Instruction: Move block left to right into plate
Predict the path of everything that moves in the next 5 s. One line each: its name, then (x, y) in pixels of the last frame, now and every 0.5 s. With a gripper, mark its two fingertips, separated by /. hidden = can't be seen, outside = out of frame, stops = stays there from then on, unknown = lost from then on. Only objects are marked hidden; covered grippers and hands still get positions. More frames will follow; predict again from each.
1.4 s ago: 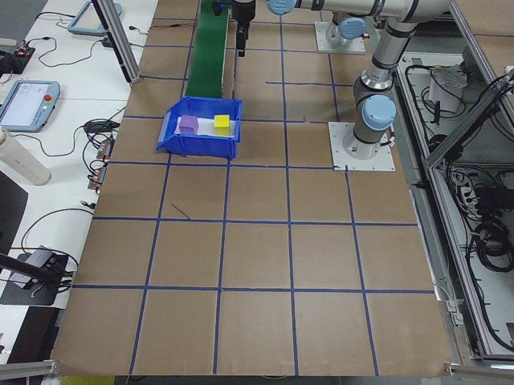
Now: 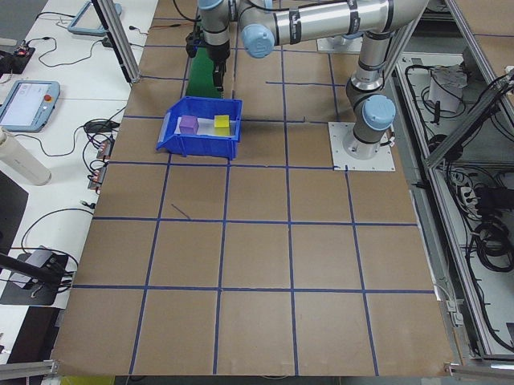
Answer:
purple block: (189, 125) (189, 125) (189, 125) (189, 125) (188, 126) (188, 125) (186, 120) (187, 112) (192, 101) (196, 90) (200, 84)
robot's left gripper: (221, 89)/(224, 71) (200, 110)/(214, 96) (182, 116)/(204, 113) (177, 119)/(198, 120) (176, 118)/(196, 121) (179, 126)/(198, 129) (182, 124)/(195, 126) (181, 102)/(196, 104) (191, 76)/(206, 78) (193, 82)/(206, 83) (194, 85)/(207, 86)

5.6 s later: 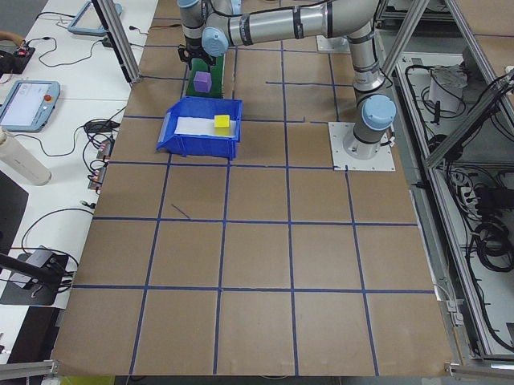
purple block: (202, 82) hidden hidden hidden hidden (206, 58) (207, 53) (207, 49) (208, 45) (208, 41) (209, 37)
robot's left gripper: (191, 68)/(209, 70) (191, 85)/(210, 84) (199, 109)/(219, 103) (205, 124)/(219, 111) (211, 130)/(218, 113) (214, 134)/(217, 116) (213, 134)/(214, 116) (215, 133)/(215, 115) (218, 133)/(217, 115) (222, 135)/(222, 117) (221, 135)/(223, 119)
robot's right gripper: outside outside (220, 4)/outside (210, 15)/(211, 6) (208, 20)/(208, 10) (209, 24)/(210, 15) (209, 25)/(210, 17) (209, 27)/(210, 19) (207, 28)/(209, 21) stops

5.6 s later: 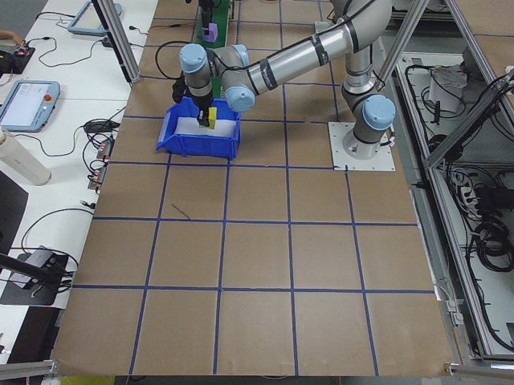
yellow block: (208, 117) (204, 93) (203, 81) (205, 78) (206, 78) (207, 78) (208, 76) (208, 70) (209, 66) (209, 61) (210, 56)
robot's left gripper: (206, 127)/(210, 111) (201, 103)/(207, 88) (198, 82)/(202, 68) (204, 84)/(207, 71) (206, 89)/(209, 76) (205, 84)/(208, 69) (214, 57)/(217, 41) (243, 46)/(245, 28) (252, 57)/(253, 43) (249, 60)/(249, 44) (245, 59)/(246, 43)
robot's right gripper: (207, 35)/(209, 27) (207, 22)/(208, 16) outside outside outside outside outside outside outside outside (216, 10)/(218, 2)

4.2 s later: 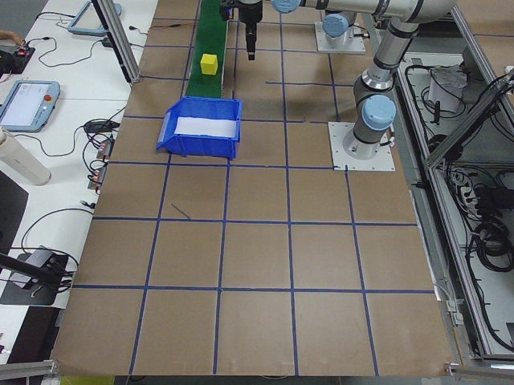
yellow block: (209, 64) (210, 59) (210, 54) (211, 50) (211, 46) (212, 42) (212, 37) (213, 33) (214, 29) hidden hidden
robot's right gripper: outside (217, 1)/outside (215, 13)/(218, 6) (214, 20)/(217, 14) (213, 23)/(217, 16) (212, 22)/(216, 16) (212, 23)/(216, 17) (212, 23)/(216, 17) (212, 24)/(216, 18) (214, 28)/(217, 22) (216, 12)/(216, 6)

